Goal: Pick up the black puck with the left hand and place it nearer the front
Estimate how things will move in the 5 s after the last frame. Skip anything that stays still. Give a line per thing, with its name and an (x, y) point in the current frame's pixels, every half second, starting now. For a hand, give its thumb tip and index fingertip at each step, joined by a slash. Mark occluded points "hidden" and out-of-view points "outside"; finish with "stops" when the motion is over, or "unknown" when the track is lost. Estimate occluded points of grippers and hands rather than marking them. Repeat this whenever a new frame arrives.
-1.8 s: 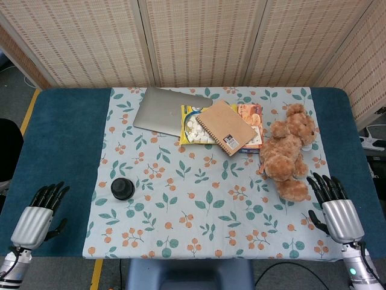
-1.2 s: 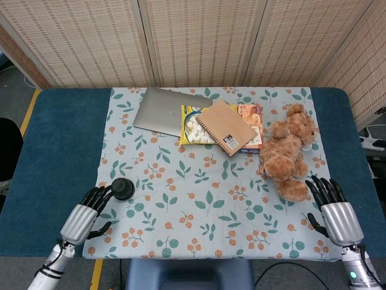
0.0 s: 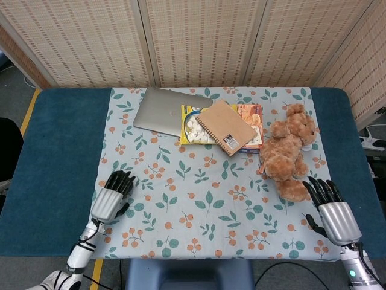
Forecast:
black round dice cup lid: (122, 188) (121, 187) (120, 186) (115, 183) (108, 178) (107, 178) (102, 168) (98, 168) (109, 183) (125, 197) (119, 207)
black round base with dice: (124, 190) (123, 189) (121, 187) (116, 184) (111, 179) (111, 179) (105, 170) (101, 170) (111, 184) (126, 199) (121, 209)
left robot hand: (128, 204)/(135, 177) (128, 197)/(131, 179) (127, 192)/(129, 179) (122, 189)/(124, 177) (115, 183)/(117, 172) (104, 182)/(108, 169) (93, 171)/(99, 158) (97, 173)/(102, 158) (118, 190)/(120, 174) (136, 205)/(137, 190) (133, 212)/(137, 202)
right robot hand: (306, 214)/(303, 181) (306, 216)/(301, 183) (305, 217)/(300, 184) (304, 217)/(299, 185) (304, 218)/(298, 185) (303, 218)/(297, 185) (301, 220)/(295, 187) (300, 222)/(293, 190) (299, 224)/(291, 192) stops

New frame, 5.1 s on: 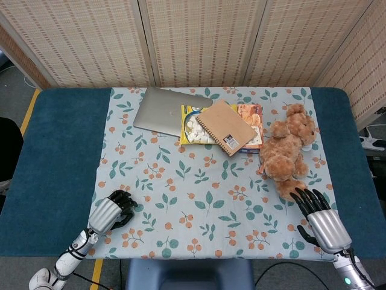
black round dice cup lid: (118, 209) (117, 211) hidden (107, 210) stops
black round base with dice: (119, 211) (118, 212) hidden hidden hidden (108, 212) (109, 215) (110, 216) (107, 213) stops
left robot hand: (132, 214)/(137, 205) (131, 215)/(139, 201) (130, 207)/(141, 194) (127, 207)/(138, 188) (124, 219)/(134, 197) (123, 228)/(131, 205) (122, 226)/(130, 203) (120, 230)/(130, 203) (109, 225)/(120, 202) (105, 224)/(114, 203) (103, 222)/(110, 200)

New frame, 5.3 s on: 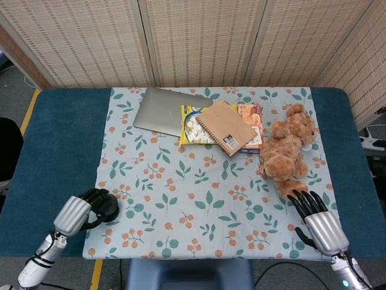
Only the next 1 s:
black round dice cup lid: (106, 204) (93, 192) (91, 187)
left robot hand: (102, 218)/(108, 193) (92, 204)/(95, 181) (88, 201)/(92, 173)

